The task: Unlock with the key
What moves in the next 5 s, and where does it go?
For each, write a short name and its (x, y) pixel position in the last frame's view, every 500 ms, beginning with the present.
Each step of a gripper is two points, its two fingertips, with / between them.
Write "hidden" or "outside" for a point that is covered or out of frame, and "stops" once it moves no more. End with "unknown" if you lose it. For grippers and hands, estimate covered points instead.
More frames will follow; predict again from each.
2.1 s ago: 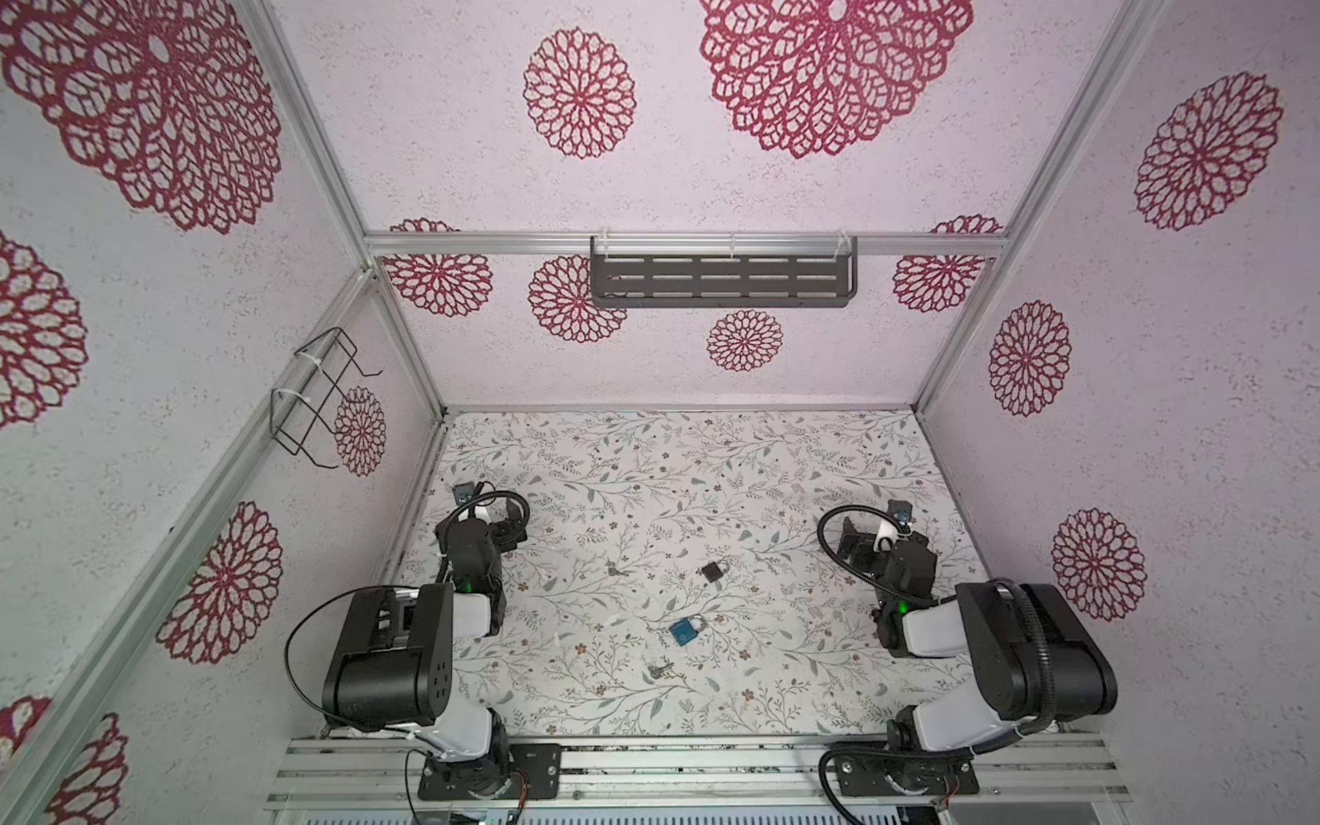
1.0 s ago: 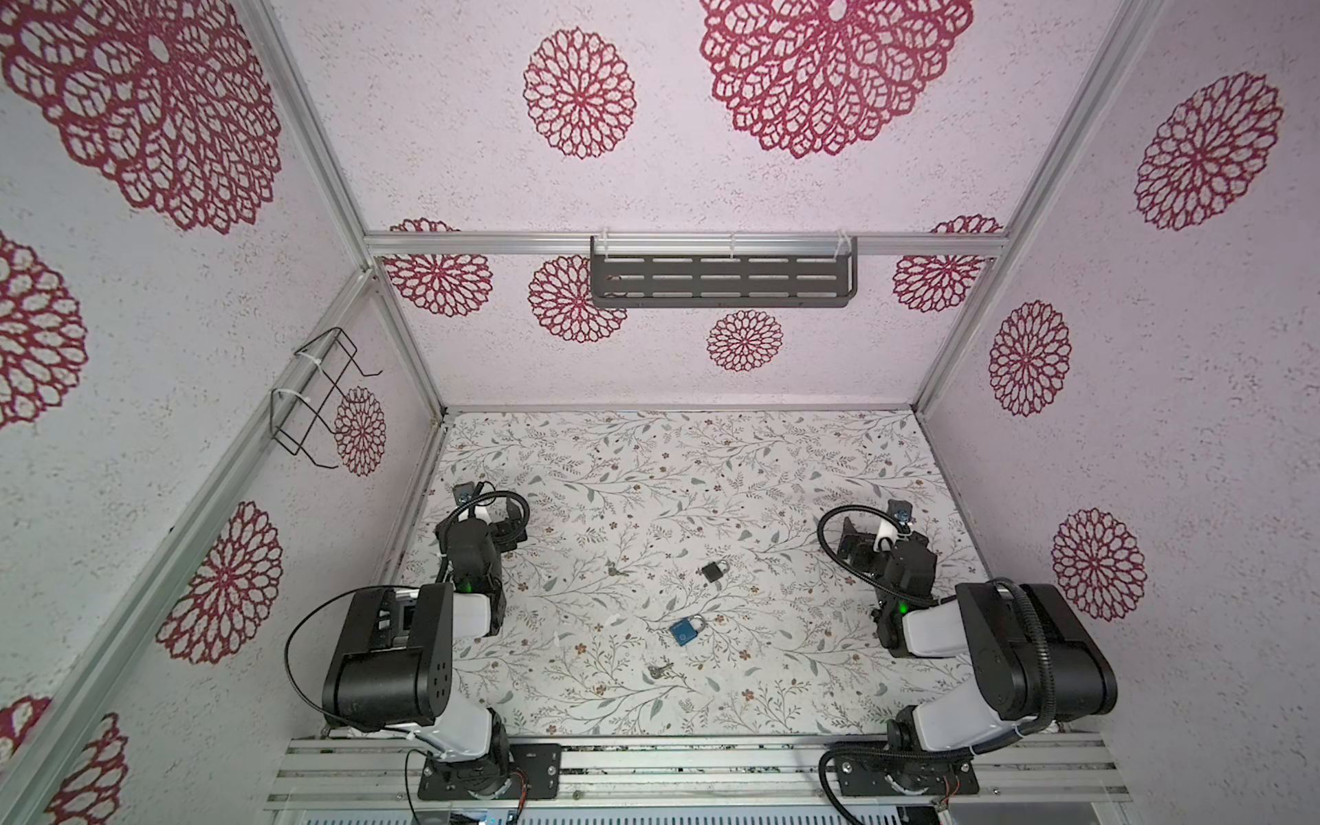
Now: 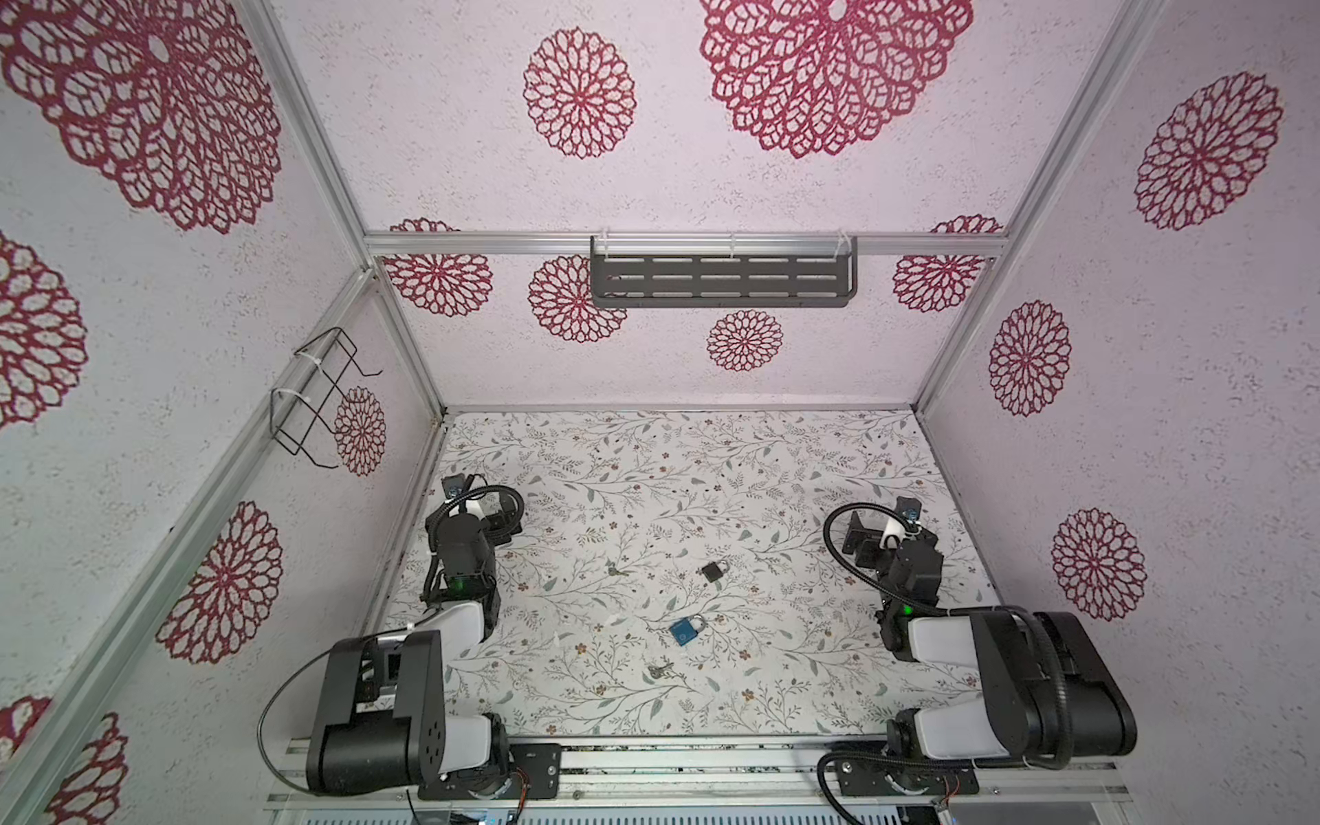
robot's left gripper: (446, 506)/(500, 492) (443, 499)/(494, 476) (479, 527)/(508, 493) (519, 546)/(553, 516) (541, 586)/(582, 559) (548, 616)/(592, 590) stops
robot's right gripper: (854, 515)/(909, 523) (866, 491)/(920, 505) (849, 522)/(891, 545) (779, 543)/(824, 549) (702, 599)/(746, 581) (655, 658)/(690, 627) (648, 677)/(671, 653) (646, 672)/(661, 656) (646, 671)/(654, 661) (650, 667)/(651, 666) (648, 650)/(649, 648)

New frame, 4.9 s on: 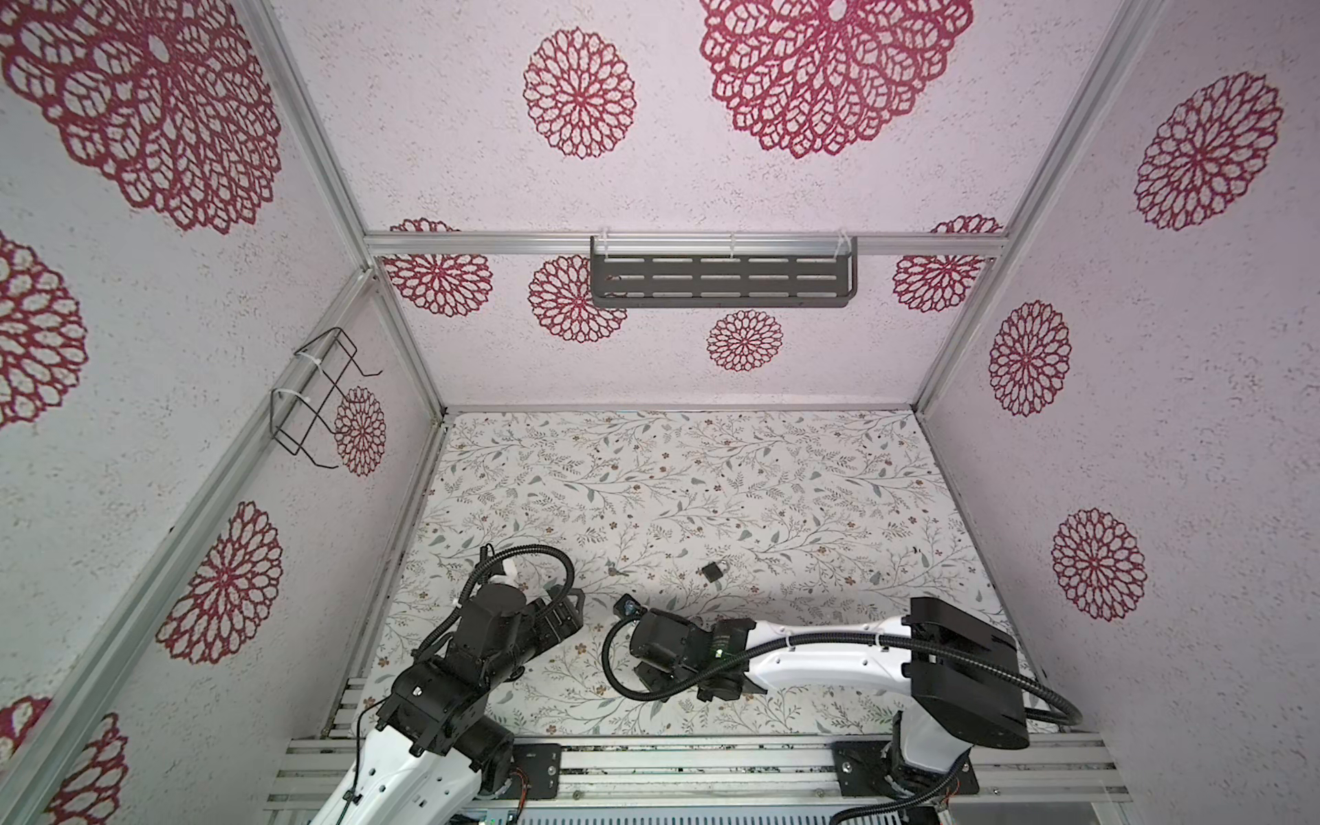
silver key: hidden hidden hidden (634, 550) (619, 545) (607, 540) (610, 536) (608, 536) (607, 532) (599, 526) (627, 522)
robot's left gripper: (539, 622)/(583, 595) (559, 602)/(593, 572) (597, 569)/(613, 533) (620, 542)/(618, 503) (621, 539)/(614, 499) (610, 537)/(603, 504) (607, 532)/(603, 513) (606, 528)/(604, 519) (603, 525)/(602, 523) (594, 523)/(594, 522) (625, 516)/(626, 516)
robot's right gripper: (646, 657)/(648, 655) (664, 628)/(666, 627) (666, 579)/(668, 578) (620, 539)/(621, 538) (600, 536)/(602, 535) (613, 540)/(615, 539) (616, 535)/(617, 534) (612, 539)/(613, 538) (613, 543)/(615, 541) (619, 545)/(632, 532) (634, 556)/(646, 549)

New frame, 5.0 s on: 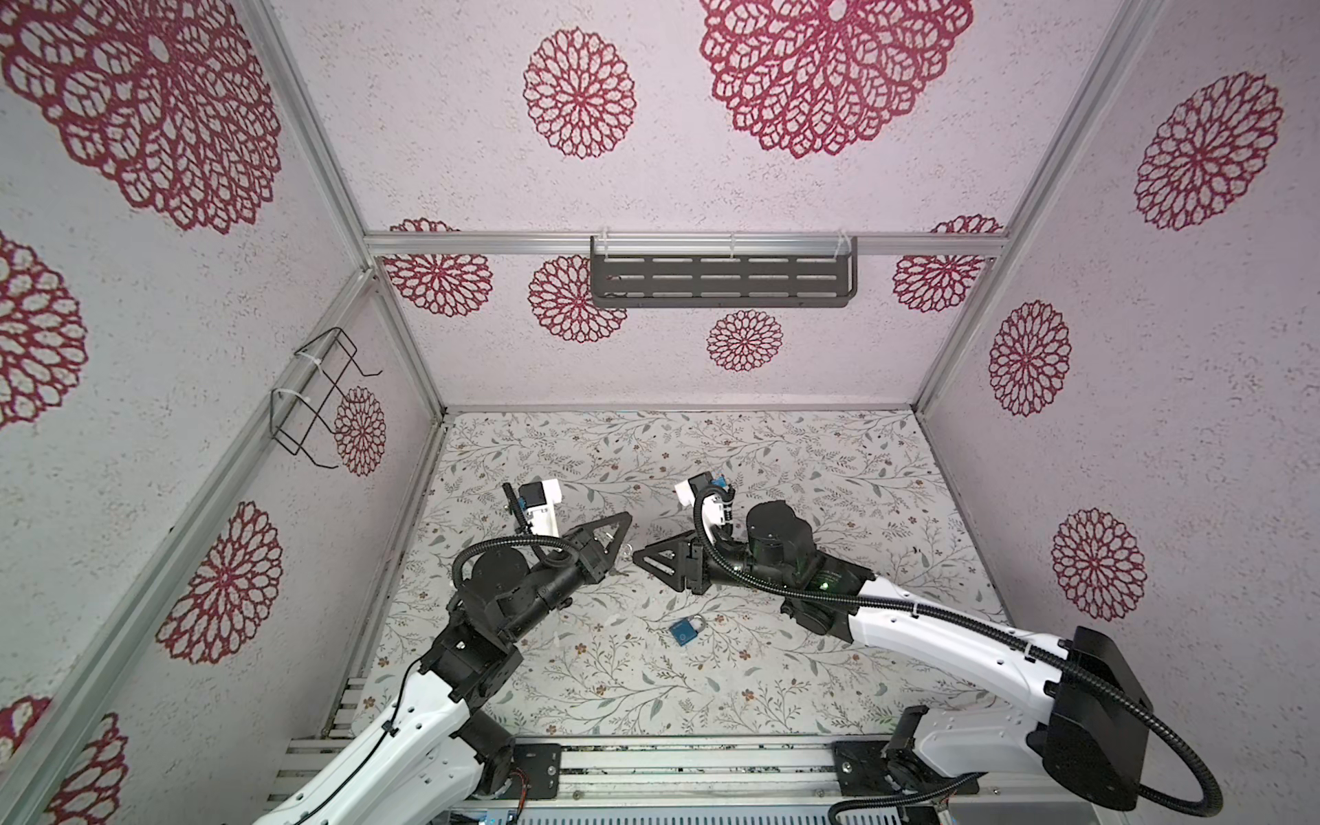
silver key: (629, 522) (639, 522) (641, 524) (641, 526) (638, 533) (649, 540) (686, 544) (725, 565) (747, 577) (755, 580) (761, 579)
robot's left gripper: (627, 516)/(628, 516) (637, 516)/(639, 516) (642, 514)/(643, 514) (643, 512)/(644, 512) (643, 510)/(644, 510) (630, 506)/(648, 506) (627, 540)/(656, 535) (647, 594)/(686, 591) (654, 616)/(698, 611) (674, 613)/(719, 610) (677, 624)/(725, 622)
robot's right gripper: (635, 556)/(646, 550) (636, 550)/(642, 546) (634, 550)/(638, 547) (634, 548)/(636, 546) (636, 544)/(637, 543) (652, 544)/(652, 544) (698, 551)/(698, 551) (738, 574)/(739, 574) (755, 580)/(756, 580) (760, 581)/(761, 582) (765, 582)/(766, 583)

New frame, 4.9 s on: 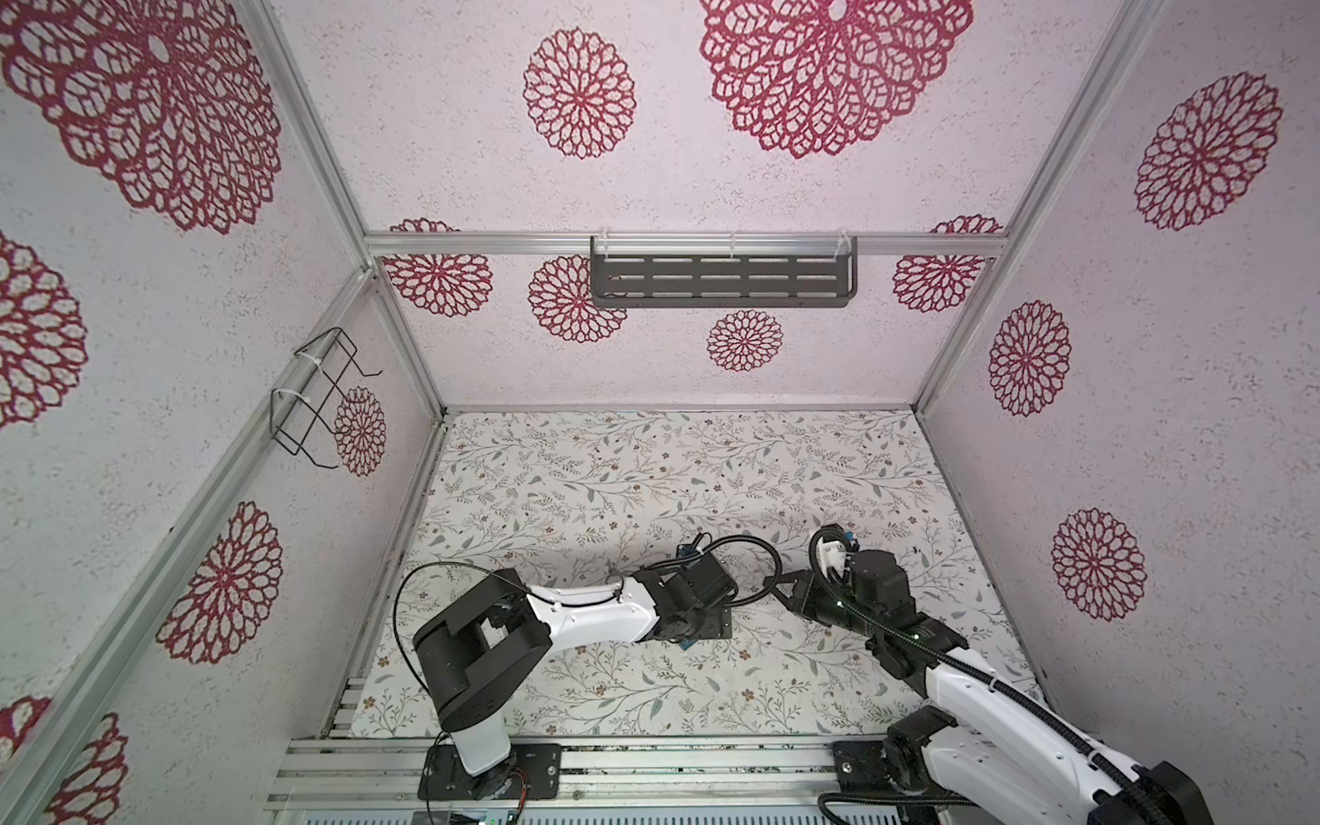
silver key: (761, 580) (763, 578) (765, 577) (765, 579) (763, 580) (761, 580) (759, 580) (751, 580) (724, 591) (691, 607) (663, 611)
robot's left gripper: (679, 622)/(725, 620) (675, 634)/(723, 634) (671, 637)/(711, 636) (670, 638)/(704, 639) (659, 641)/(691, 640) (661, 642)/(689, 641) (663, 642)/(687, 641) (650, 646)/(673, 644) (623, 623)/(645, 615) (616, 591)/(635, 577) (621, 584)/(639, 569)
robot's right gripper: (765, 582)/(766, 583) (767, 580)/(768, 581) (770, 579)/(771, 580) (771, 582)/(772, 583) (766, 583)/(767, 584) (765, 583)/(766, 584) (764, 582)/(765, 583) (758, 582)/(759, 582) (729, 594)/(730, 594) (699, 609)/(700, 609) (669, 622)/(670, 622)

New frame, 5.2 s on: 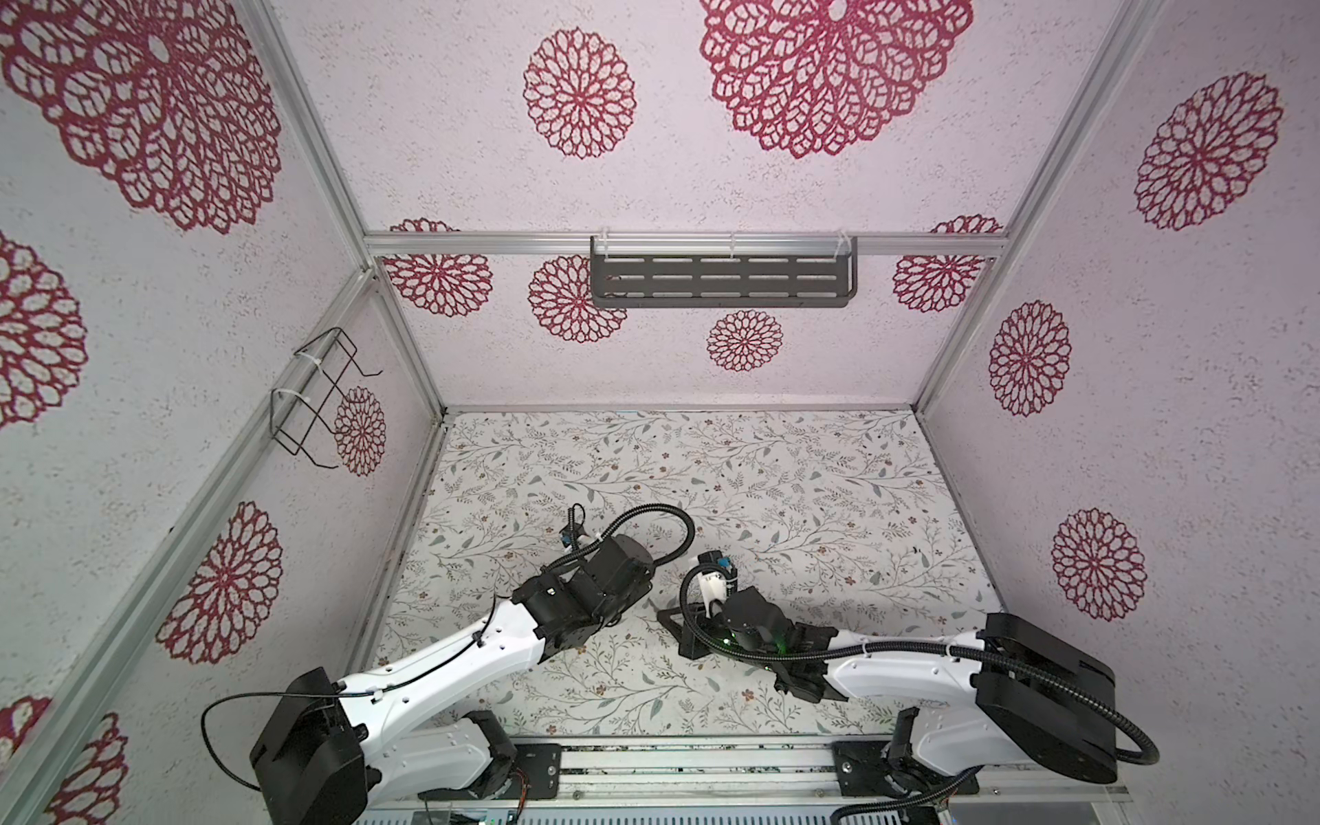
robot's right gripper: (660, 617)/(661, 617) (654, 608)/(655, 607) (651, 604)/(653, 604) (651, 601)/(652, 601) (650, 597)/(651, 597) (648, 596)/(649, 596) (650, 597)/(652, 597) (646, 594)/(647, 593) (648, 594)/(649, 593) (654, 594)/(655, 593) (658, 591)/(659, 591)

